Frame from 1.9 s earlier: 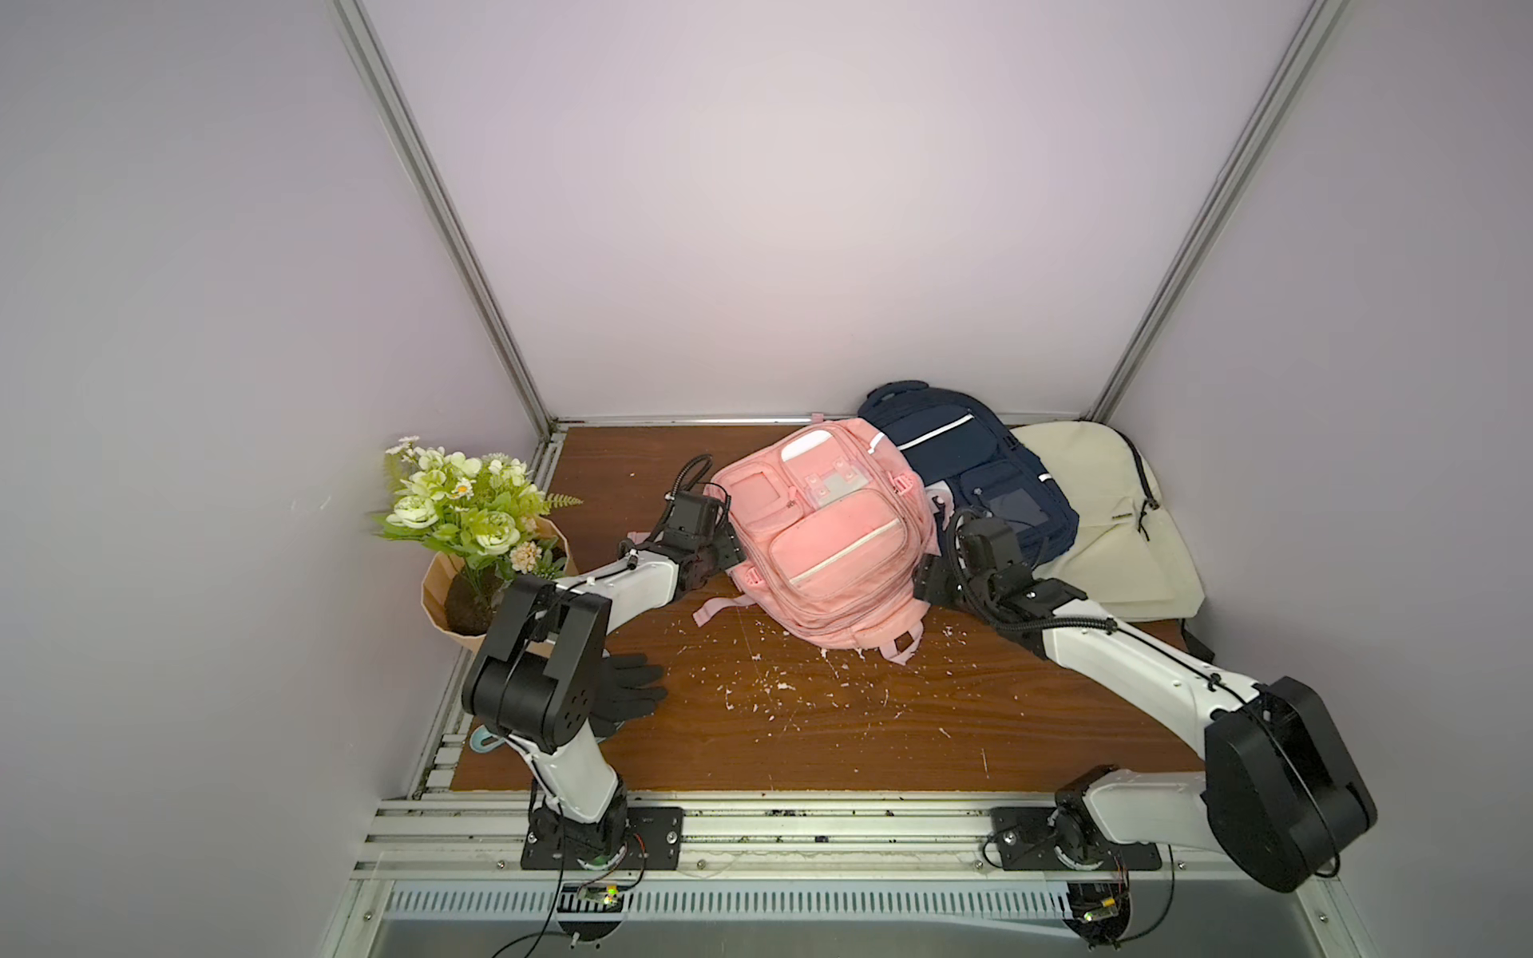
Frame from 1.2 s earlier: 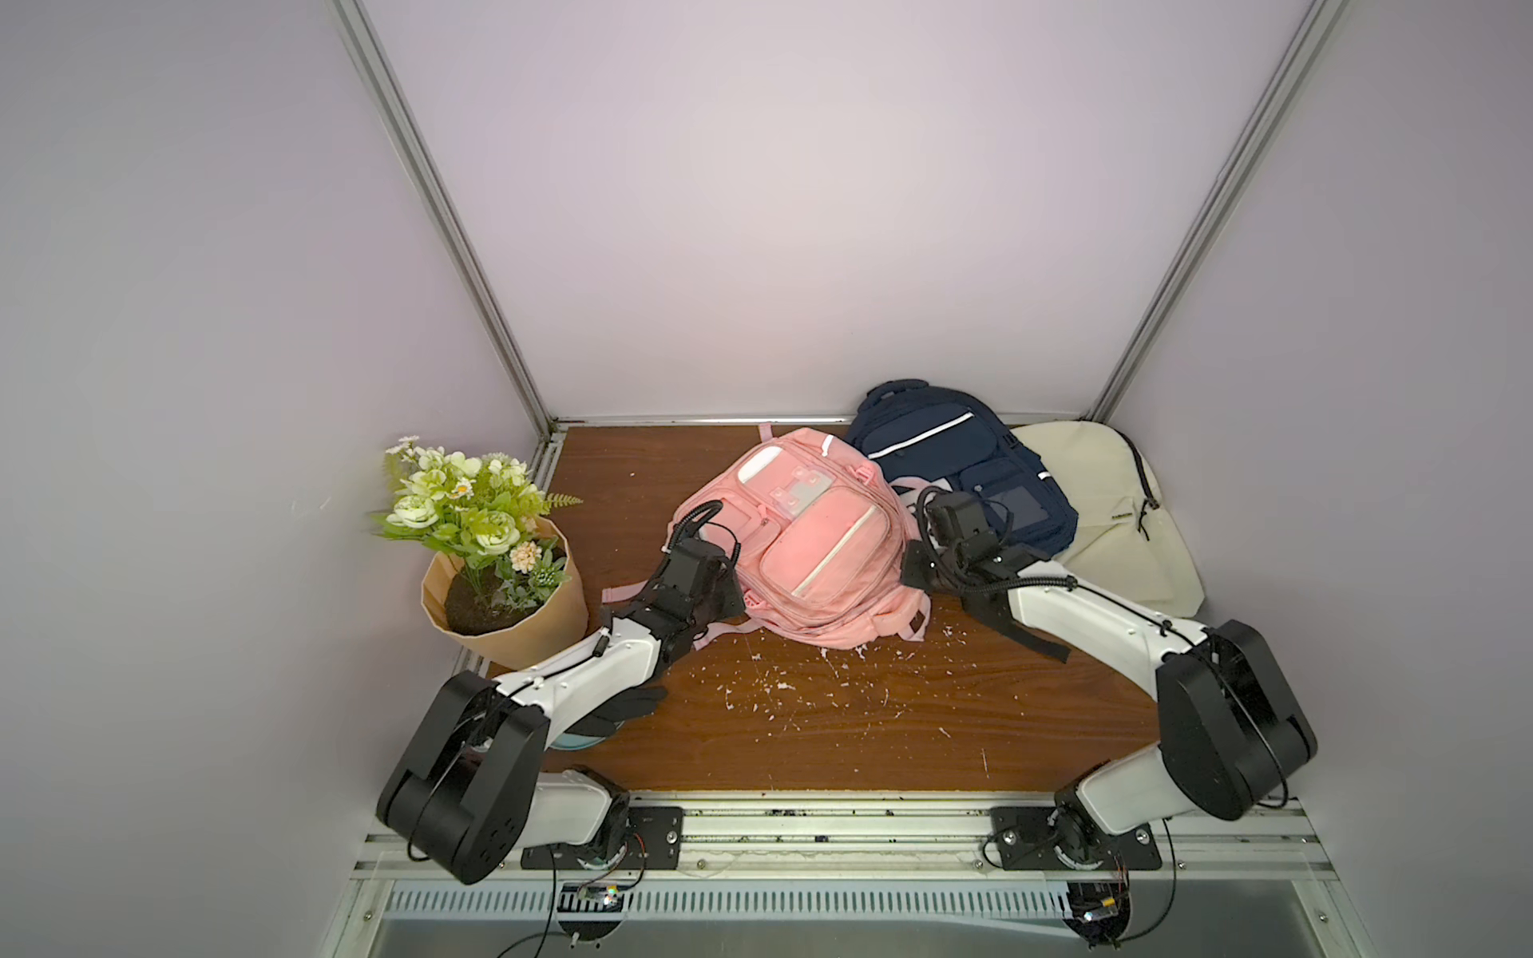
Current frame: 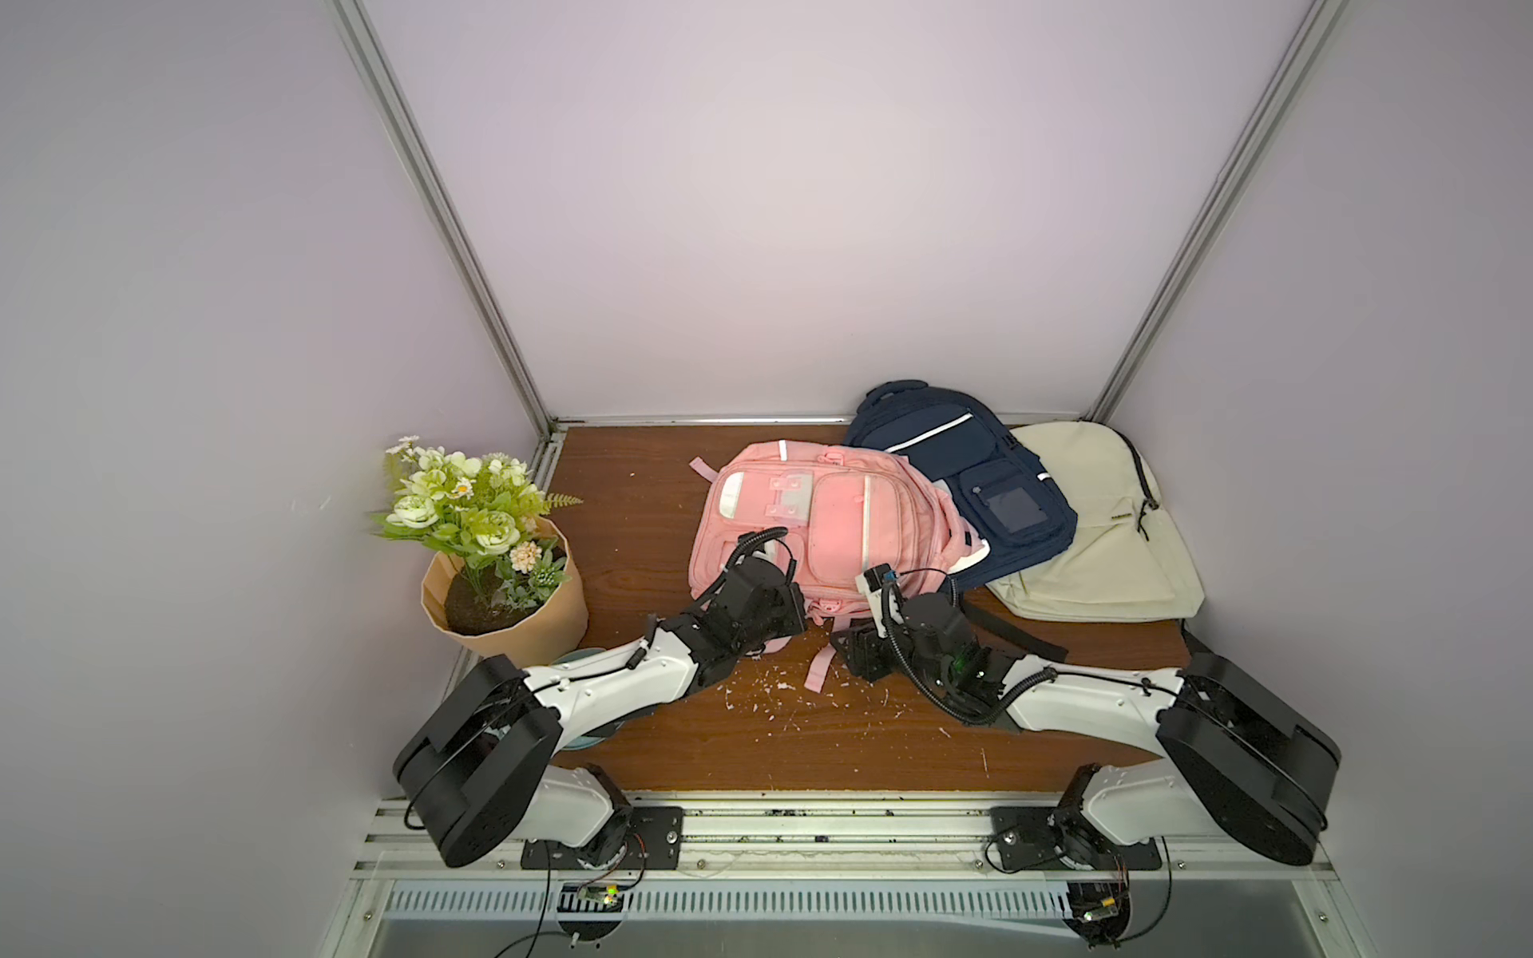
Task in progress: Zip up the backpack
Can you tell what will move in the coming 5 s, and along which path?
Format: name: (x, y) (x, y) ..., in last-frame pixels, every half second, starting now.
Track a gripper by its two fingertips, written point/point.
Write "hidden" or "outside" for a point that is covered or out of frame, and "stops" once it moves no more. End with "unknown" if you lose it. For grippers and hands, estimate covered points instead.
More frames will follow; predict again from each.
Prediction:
pink backpack: (822, 529) (822, 527) (820, 525) (819, 525) (818, 525) (806, 523) (782, 525) (771, 532) (766, 536) stops
left gripper: (795, 606)/(807, 620) (793, 608)/(805, 620) (793, 608)/(805, 620) (789, 607)/(801, 619) (778, 605)/(790, 618) (755, 594)/(766, 608) (731, 596)/(743, 610) (732, 611)/(743, 623) (736, 608)/(746, 620) (709, 596)/(721, 611) (723, 584)/(735, 599)
right gripper: (831, 642)/(841, 630) (810, 627)/(819, 618) (808, 623)/(817, 614) (809, 623)/(818, 613) (834, 628)/(839, 614) (859, 634)/(859, 615) (837, 651)/(836, 631) (814, 672)/(812, 649) (805, 683)/(803, 659) (853, 651)/(853, 630) (829, 673)/(829, 649)

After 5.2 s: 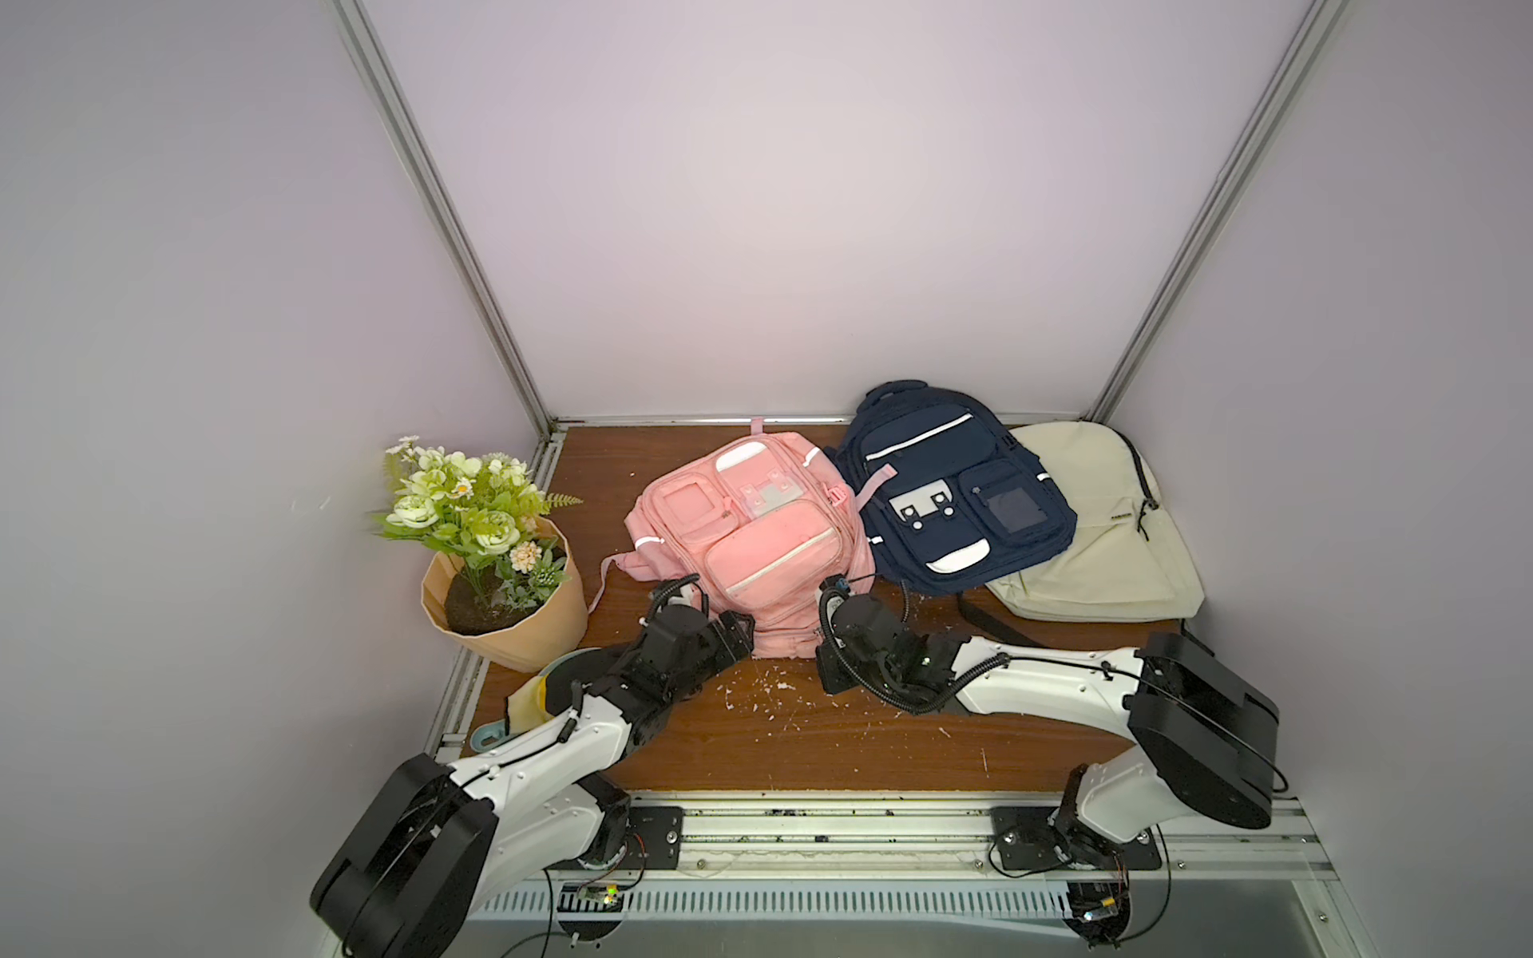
pink backpack: (757, 541) (758, 541) (759, 540) (755, 536) (749, 532) (742, 534) (739, 533) (735, 530) (740, 508) (741, 471) (746, 451)
left gripper: (743, 616)/(752, 630) (751, 621)/(761, 636) (751, 622)/(760, 636) (725, 607)/(735, 622) (704, 597)/(716, 614) (711, 616)/(723, 633) (703, 625)/(715, 643) (701, 624)/(713, 644) (698, 568)/(708, 592) (715, 463)/(714, 489) (735, 417)/(722, 445)
right gripper: (819, 678)/(819, 654) (822, 676)/(822, 652) (836, 662)/(836, 639) (837, 642)/(837, 620) (782, 659)/(782, 638) (768, 658)/(766, 639) (798, 627)/(796, 607) (832, 577)/(832, 556) (842, 555)/(840, 534) (866, 539)/(857, 513) (885, 512)/(870, 481)

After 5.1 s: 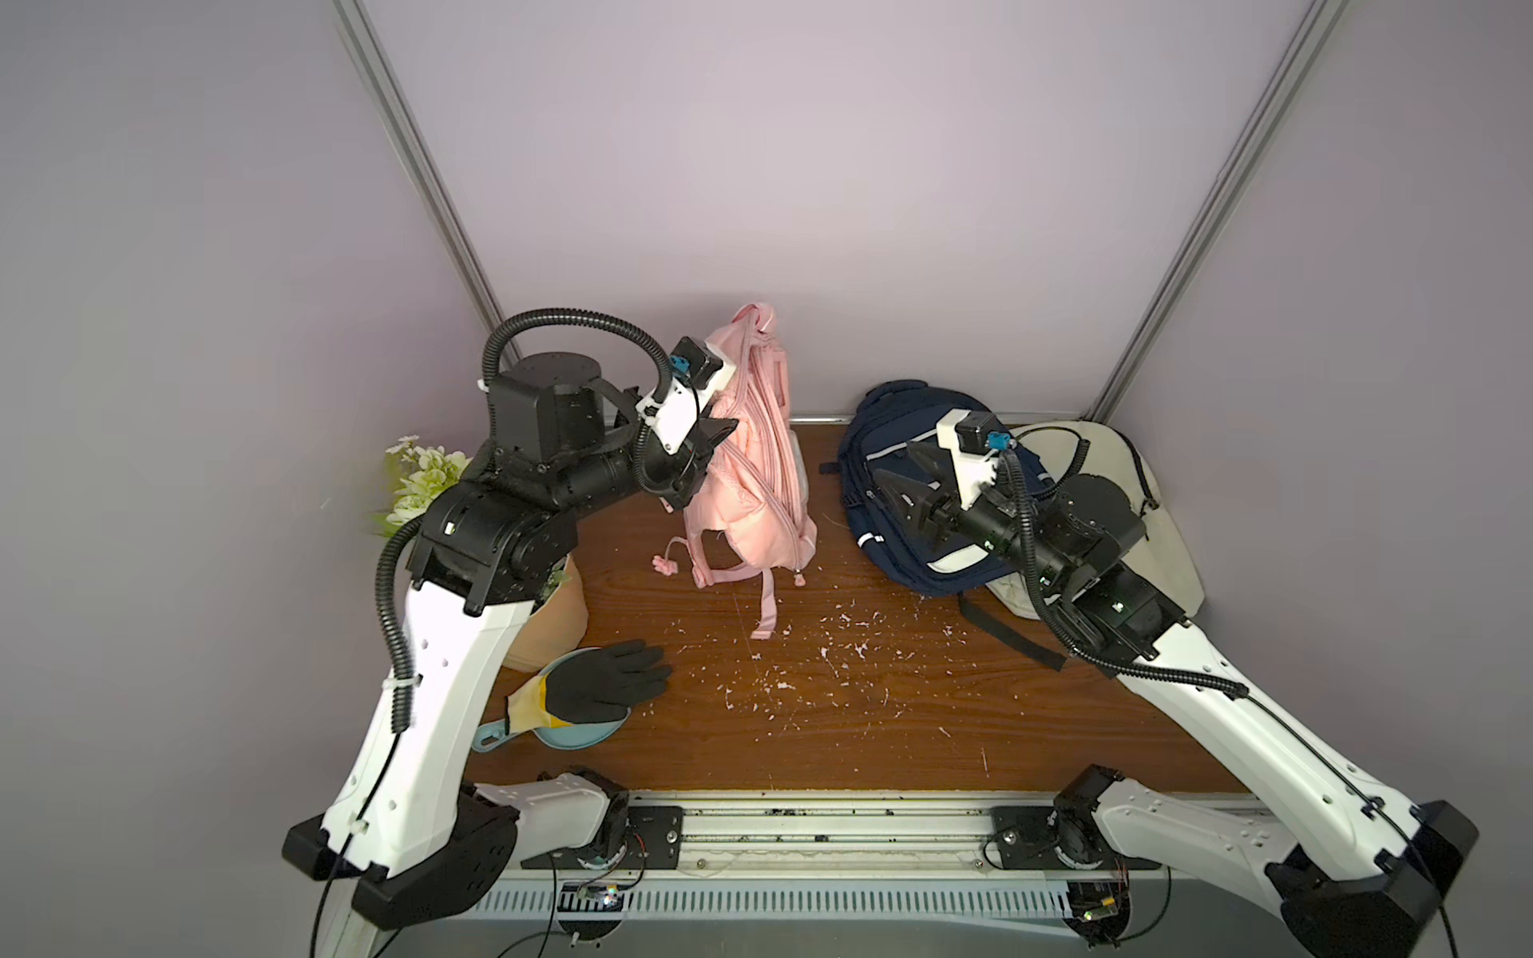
pink backpack: (750, 450) (805, 491) (798, 525) (781, 525) (826, 523) (853, 527) (853, 534) (797, 530) (716, 531) (699, 532) (699, 532)
left gripper: (738, 422)/(721, 450) (764, 469)/(743, 481) (774, 486)/(752, 498) (766, 477)/(745, 496) (738, 508)/(734, 527) (732, 542)/(737, 562) (751, 565)/(751, 588) (712, 552)/(710, 574) (671, 525)/(674, 543) (815, 508)/(816, 529) (874, 515)/(868, 538)
right gripper: (889, 503)/(872, 472) (891, 491)/(874, 469) (838, 457)/(817, 443) (814, 431)/(800, 417) (871, 440)/(869, 423) (907, 465)/(913, 445) (936, 530)/(943, 509) (882, 562)/(885, 538) (800, 558)/(800, 534) (931, 529)/(935, 505) (991, 555)/(997, 533)

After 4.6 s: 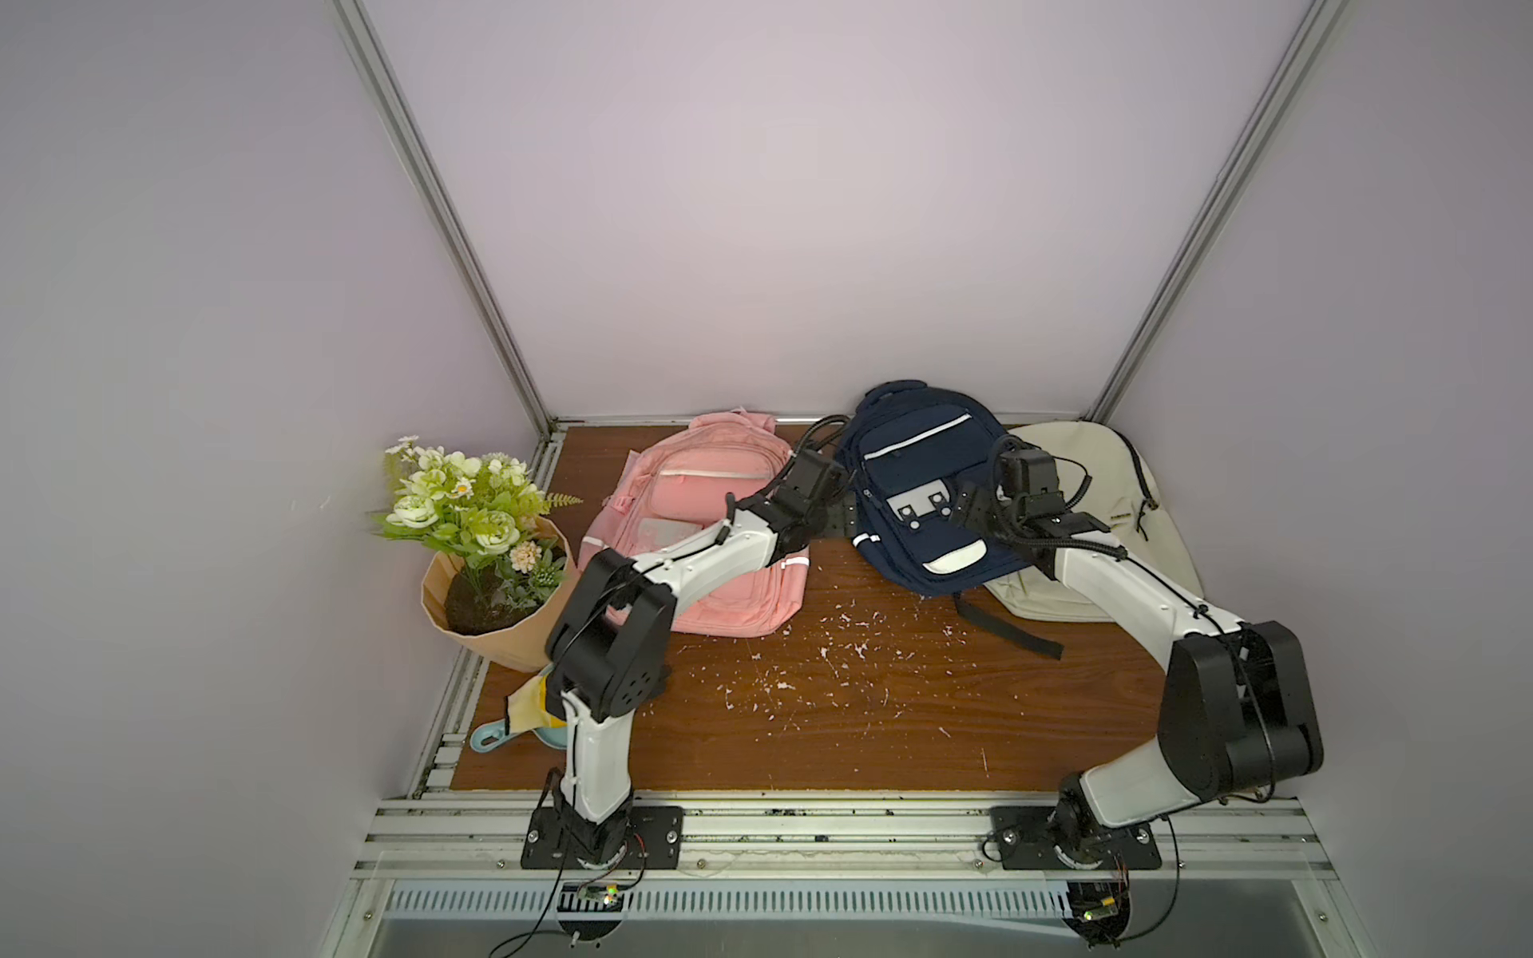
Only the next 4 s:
navy backpack: (946, 489) (946, 489) (932, 486) (882, 515) stops
left gripper: (853, 505)/(853, 527) (879, 517)/(872, 541) (870, 489)/(865, 513) (805, 520)/(798, 546) (801, 513)/(795, 537) (767, 521)/(767, 542) (661, 550)/(689, 557) (597, 565)/(669, 574) (585, 568)/(670, 573)
right gripper: (968, 522)/(973, 498) (996, 563)/(1004, 541) (1016, 568)/(1030, 541) (1007, 570)/(1027, 541) (996, 582)/(1016, 553) (1003, 562)/(1026, 533) (1000, 571)/(1015, 540) (987, 595)/(1042, 578) (983, 595)/(1049, 581)

